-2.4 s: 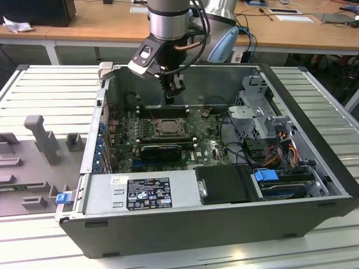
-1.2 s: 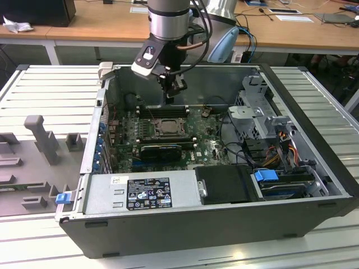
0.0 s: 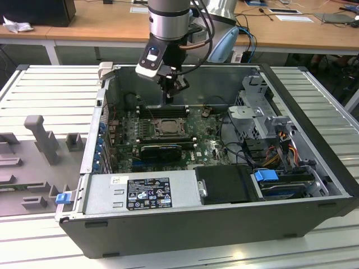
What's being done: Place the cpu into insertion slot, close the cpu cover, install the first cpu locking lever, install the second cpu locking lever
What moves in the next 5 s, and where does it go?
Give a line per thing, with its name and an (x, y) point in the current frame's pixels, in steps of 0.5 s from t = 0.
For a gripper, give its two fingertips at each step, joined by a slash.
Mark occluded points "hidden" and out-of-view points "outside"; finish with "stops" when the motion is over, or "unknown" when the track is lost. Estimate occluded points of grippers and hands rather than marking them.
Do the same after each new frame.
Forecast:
gripper: (168, 104)/(168, 103) (167, 103)/(167, 103) (166, 104)/(166, 103) (166, 104)/(166, 104) (166, 104)/(165, 104) (165, 104)/(165, 104) (164, 104)/(164, 104) (165, 104)/(164, 104) (165, 105)/(165, 105) (164, 105)/(164, 105) (159, 105)/(158, 105)

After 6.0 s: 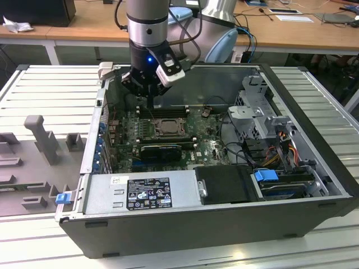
metal CPU locking lever: (149, 111) (149, 111) (149, 111) (149, 111) (149, 111) (149, 111) (152, 111) (156, 112) (160, 113) (164, 113) (166, 114)
gripper: (150, 108)/(150, 108) (148, 109)/(148, 109) (145, 109)/(145, 109) (142, 110)/(142, 110) (141, 109)/(140, 109) (140, 107)/(140, 107) (141, 106)/(141, 106) (147, 106)/(147, 106) (157, 106)/(157, 106) (161, 103)/(161, 103) (164, 107)/(164, 107)

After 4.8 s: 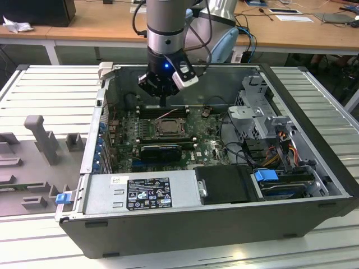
gripper: (163, 106)/(163, 106) (167, 109)/(167, 109) (169, 110)/(169, 110) (169, 110)/(169, 110) (171, 111)/(170, 111) (172, 112)/(171, 112) (173, 113)/(172, 113) (173, 114)/(173, 114) (174, 116)/(173, 116) stops

